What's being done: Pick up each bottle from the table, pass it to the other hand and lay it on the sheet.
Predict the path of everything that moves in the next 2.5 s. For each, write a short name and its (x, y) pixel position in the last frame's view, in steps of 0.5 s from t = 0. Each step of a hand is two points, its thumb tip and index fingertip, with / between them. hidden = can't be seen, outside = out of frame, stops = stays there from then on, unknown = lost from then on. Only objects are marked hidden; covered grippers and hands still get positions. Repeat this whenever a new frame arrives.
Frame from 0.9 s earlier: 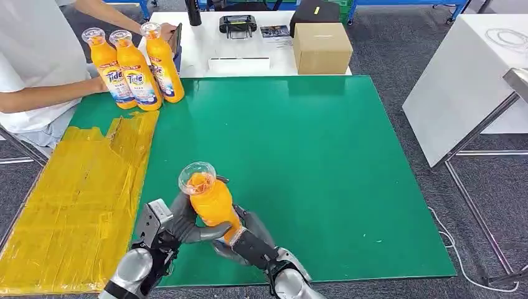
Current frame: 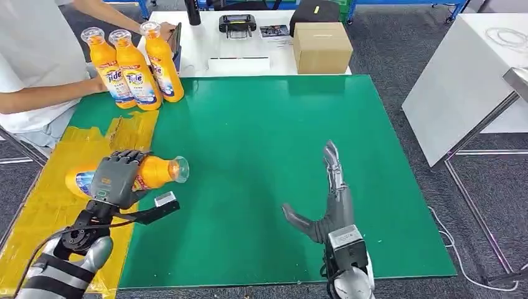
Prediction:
orange detergent bottle: (125, 176) (121, 182) (131, 187) (133, 181) (133, 181) (133, 186)
left robot hand: (148, 189)/(150, 154) (144, 194)/(151, 162) (153, 201)/(156, 166) (156, 198)/(156, 154) (180, 216)/(154, 157) (191, 232)/(162, 168)
right robot hand: (284, 206)/(328, 146) (292, 197)/(343, 134) (288, 193)/(338, 129) (287, 193)/(335, 129) (294, 212)/(339, 152) (307, 226)/(348, 168)
human hand on the left: (107, 79)/(113, 87) (107, 79)/(113, 86) (101, 73)/(108, 81) (79, 95)/(87, 107) (96, 146)/(91, 162) (102, 173)/(97, 197)

